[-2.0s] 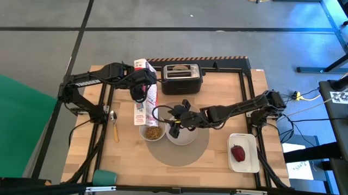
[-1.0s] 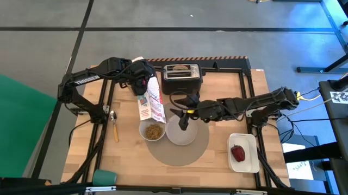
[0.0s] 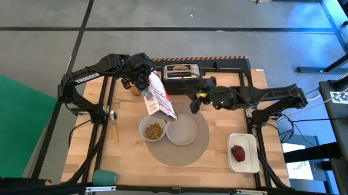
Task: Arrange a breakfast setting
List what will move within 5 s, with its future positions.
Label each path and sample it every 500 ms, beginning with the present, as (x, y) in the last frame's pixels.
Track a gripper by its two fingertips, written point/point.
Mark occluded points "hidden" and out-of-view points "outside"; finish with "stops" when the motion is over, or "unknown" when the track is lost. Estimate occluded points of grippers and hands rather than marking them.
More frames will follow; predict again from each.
red and white cereal box: (154, 91) (158, 91) (166, 86) (181, 76) (186, 53) (205, 61) (212, 69) (223, 67) (233, 71) (231, 76) (229, 75)
robot's left gripper: (149, 74)/(144, 78) (149, 74)/(144, 78) (149, 71)/(146, 76) (157, 66)/(156, 73) (165, 54)/(165, 62) (181, 63)/(180, 70) (195, 73)/(195, 79) (190, 71)/(193, 80) (189, 69)/(192, 79) (188, 73)/(191, 84) (176, 69)/(180, 81)
robot's right gripper: (185, 92)/(190, 86) (194, 81)/(199, 76) (199, 74)/(204, 69) (230, 61)/(234, 55) (237, 68)/(239, 56) (215, 67)/(216, 52) (217, 70)/(218, 65) (230, 67)/(231, 65) (235, 74)/(237, 73) (231, 81)/(233, 80) (235, 76)/(241, 73)

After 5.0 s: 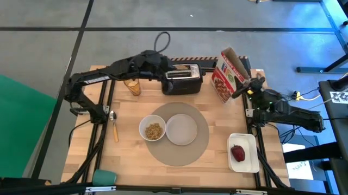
bagel half: (181, 70) (181, 70) (181, 70) (181, 70) (181, 70) (182, 69) (184, 74) (185, 91) (183, 107) (179, 118) (177, 123)
robot's left gripper: (176, 69)/(180, 81) (164, 66)/(168, 77) (168, 87)/(172, 96) (176, 62)/(178, 69) (180, 64)/(181, 69) (180, 68)/(181, 68) (181, 52)/(181, 53) (184, 89)/(183, 89) (184, 96)/(184, 97) (181, 114)/(181, 115) (180, 115)/(181, 117)
robot's right gripper: (235, 76)/(241, 73) (251, 64)/(259, 60) (224, 64)/(228, 57) (207, 70)/(209, 64) (214, 77)/(216, 73) (216, 73)/(218, 70) (212, 72)/(215, 69) (200, 90)/(203, 84) (191, 102)/(193, 97) (199, 94)/(202, 89) (217, 122)/(220, 116)

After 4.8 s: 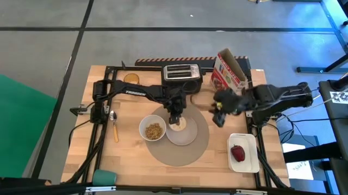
red apple: (238, 153) hidden hidden hidden hidden hidden hidden hidden hidden (225, 132) (217, 128)
robot's left gripper: (181, 116)/(181, 117) (179, 113)/(180, 117) (181, 106)/(182, 111) (181, 108)/(182, 114) (181, 108)/(182, 114) (182, 106)/(183, 112) (182, 105)/(183, 111) (182, 105)/(183, 111) (182, 105)/(183, 110) (193, 103)/(193, 109) (203, 109)/(200, 117)
robot's right gripper: (208, 110)/(211, 105) (224, 137)/(230, 131) (233, 157)/(242, 151) (231, 157)/(242, 152) (235, 163)/(247, 159) (238, 156)/(250, 151) (234, 165)/(246, 161) (230, 163)/(242, 160) (231, 163)/(239, 159) (222, 143)/(229, 134) (209, 127)/(214, 116)

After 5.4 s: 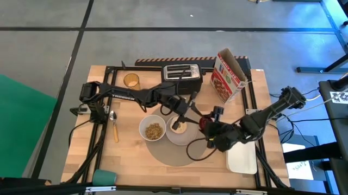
red apple: (205, 123) (202, 121) (199, 119) (196, 120) (193, 129) stops
robot's left gripper: (204, 118)/(200, 124) (204, 118)/(202, 122) (203, 120)/(203, 120) (199, 120)/(199, 120) (199, 131)/(198, 131) (199, 129)/(198, 130) (197, 113)/(195, 120) (150, 84)/(154, 90) (135, 81)/(140, 85) (134, 86)/(136, 89) (140, 93)/(140, 93)
robot's right gripper: (199, 129)/(202, 116) (193, 127)/(195, 114) (193, 125)/(196, 112) (195, 126)/(199, 110) (199, 119)/(205, 103) (200, 118)/(206, 103) (199, 108)/(206, 94) (197, 100)/(205, 87) stops

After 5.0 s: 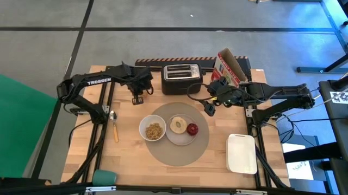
amber drinking glass: hidden (163, 98) (165, 108) (167, 107) (170, 106) stops
white bowl of cereal: (153, 128) (153, 128) (153, 128) (153, 128) (153, 128) (153, 128) (153, 128) (153, 129) (154, 130) (155, 132) (157, 134)
robot's left gripper: (140, 93)/(140, 93) (156, 103)/(156, 103) (158, 111)/(158, 111) (164, 110)/(162, 112) (169, 105)/(167, 107) (165, 100)/(164, 103) (161, 105)/(159, 108) (142, 111)/(142, 113) (141, 118)/(142, 120) (142, 119)/(142, 120) (151, 122)/(152, 124)
robot's right gripper: (198, 100)/(206, 87) (203, 97)/(210, 85) (204, 100)/(211, 89) (203, 115)/(210, 106) (201, 116)/(209, 107) (199, 119)/(207, 110) (199, 119)/(207, 110) (198, 118)/(207, 109) (198, 111)/(207, 102) (200, 109)/(209, 101) (200, 109)/(209, 100)

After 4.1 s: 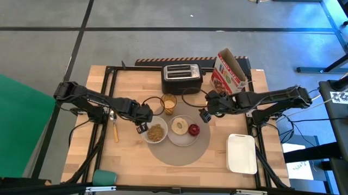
white bowl of cereal: (154, 130) (156, 132) (158, 134) (159, 136) (160, 139) (163, 145) stops
spoon with wooden handle: (115, 126) (115, 126) (115, 126) (115, 126) (115, 126) (115, 126) (115, 126) hidden hidden (135, 133) (135, 133)
robot's left gripper: (141, 118)/(142, 119) (142, 120)/(142, 121) (153, 123)/(153, 124) (144, 122)/(145, 124) (150, 126)/(151, 128) (146, 129)/(146, 130) (122, 127)/(125, 128) (111, 131)/(116, 133) (116, 135)/(120, 136) (122, 135)/(127, 136) (133, 130)/(137, 131)

